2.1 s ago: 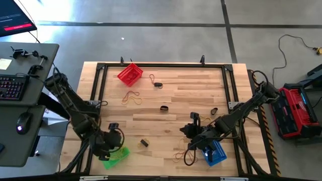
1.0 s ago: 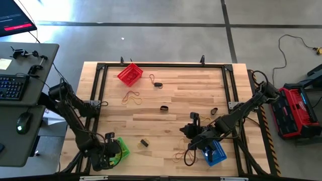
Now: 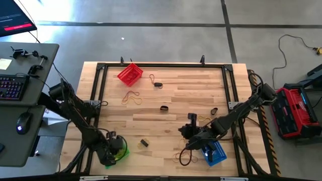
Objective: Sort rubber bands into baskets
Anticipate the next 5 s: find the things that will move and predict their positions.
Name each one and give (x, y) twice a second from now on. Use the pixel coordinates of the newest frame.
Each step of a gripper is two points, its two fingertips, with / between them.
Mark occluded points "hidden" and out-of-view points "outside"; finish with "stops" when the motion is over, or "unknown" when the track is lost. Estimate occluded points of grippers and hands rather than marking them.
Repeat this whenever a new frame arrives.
red rubber band: (185, 156) (185, 156) (185, 156) (185, 156) (185, 156) (185, 156) (185, 156) (185, 156) (185, 156) (183, 153) (182, 149)
robot's left gripper: (119, 152)/(119, 152) (116, 153)/(116, 156) (116, 153)/(116, 157) (125, 145)/(125, 149) (138, 144)/(137, 148) (138, 143)/(137, 147) (138, 144)/(137, 148) (138, 144)/(137, 148) (138, 143)/(137, 147) (139, 142)/(138, 145) (142, 136)/(142, 139)
robot's right gripper: (179, 129)/(179, 129) (180, 131)/(180, 131) (180, 130)/(180, 130) (179, 128)/(179, 128) (185, 143)/(185, 143) (189, 152)/(189, 152) (189, 155)/(190, 150) (189, 154)/(190, 150) (190, 152)/(190, 152) (190, 148)/(190, 148) (186, 139)/(186, 139)

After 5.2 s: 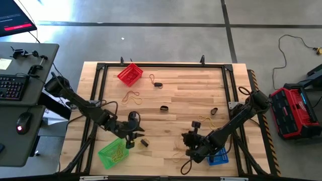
red rubber band: (181, 147) (175, 136) (172, 131) (172, 131) (172, 131) (170, 130) (163, 122) (155, 113) hidden hidden hidden
robot's left gripper: (145, 131)/(145, 135) (154, 127)/(154, 131) (163, 125)/(163, 129) (171, 124)/(172, 129) (173, 125)/(173, 127) (173, 125)/(173, 125) (168, 117)/(168, 117) (148, 95)/(148, 95) (130, 76)/(130, 76) (126, 70)/(126, 70) (126, 67)/(126, 67)
robot's right gripper: (182, 134)/(182, 134) (176, 128)/(176, 128) (174, 126)/(174, 126) (174, 126)/(174, 126) (174, 126)/(174, 126) (173, 126)/(174, 126) (174, 128)/(175, 124) (175, 125)/(175, 125) (174, 123)/(174, 123) stops

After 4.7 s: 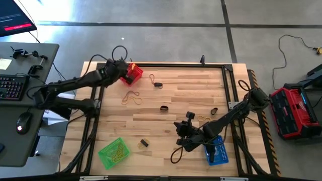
robot's left gripper: (127, 67)/(127, 67) (128, 69)/(128, 69) (130, 72)/(130, 72) (130, 72)/(131, 73) (129, 70)/(131, 72) (140, 73)/(140, 73) (149, 83)/(149, 83) (151, 99)/(151, 99) (150, 109)/(150, 109) stops
robot's right gripper: (174, 123)/(174, 123) (174, 123)/(174, 123) (174, 121)/(174, 121) (173, 120)/(173, 120) (173, 120)/(173, 120) (173, 121)/(173, 121) (173, 121)/(173, 121) (171, 120)/(171, 120) (169, 118)/(169, 118) (166, 116)/(167, 113) (163, 112)/(165, 107)

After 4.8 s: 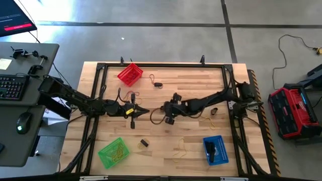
black rubber band: (164, 108) hidden hidden hidden hidden hidden hidden hidden hidden hidden (217, 151)
robot's right gripper: (165, 111)/(167, 106) (163, 111)/(164, 108) (165, 112)/(165, 112) (181, 134)/(181, 134) (206, 153)/(206, 153) (214, 150)/(214, 150) (216, 151)/(217, 150) (218, 155)/(222, 151) (209, 157)/(212, 153) (187, 147)/(189, 142) (182, 140)/(184, 136)

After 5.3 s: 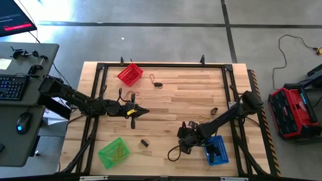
yellow rubber band: (180, 150) (180, 150) (181, 144) (174, 131) (172, 130) (171, 130) (171, 129) (167, 127) (151, 134) (130, 143) (120, 150)
robot's left gripper: (150, 111)/(150, 111) (150, 111)/(150, 111) (150, 113)/(150, 113) (163, 119)/(163, 123) (170, 123)/(170, 127) (170, 122)/(170, 126) (170, 123)/(170, 124) (168, 121)/(168, 121) (152, 129)/(152, 129) (130, 141)/(130, 141) (117, 152)/(117, 152)
robot's right gripper: (183, 140)/(184, 136) (184, 138)/(184, 138) (180, 129)/(180, 129) (173, 125)/(173, 125) (171, 125)/(171, 125) (171, 125)/(171, 125) (170, 127)/(171, 126) (171, 128)/(173, 123) (173, 126)/(174, 123) stops

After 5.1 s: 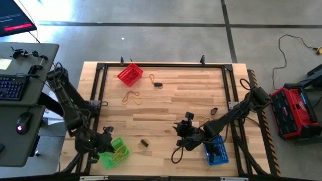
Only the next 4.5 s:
robot's left gripper: (115, 152)/(115, 152) (110, 151)/(110, 151) (110, 150)/(110, 150) (114, 156)/(114, 156) (118, 154)/(118, 154) (119, 154)/(119, 156) (117, 150)/(117, 152) (120, 148)/(120, 148) (135, 132)/(135, 132) (150, 105)/(150, 105)

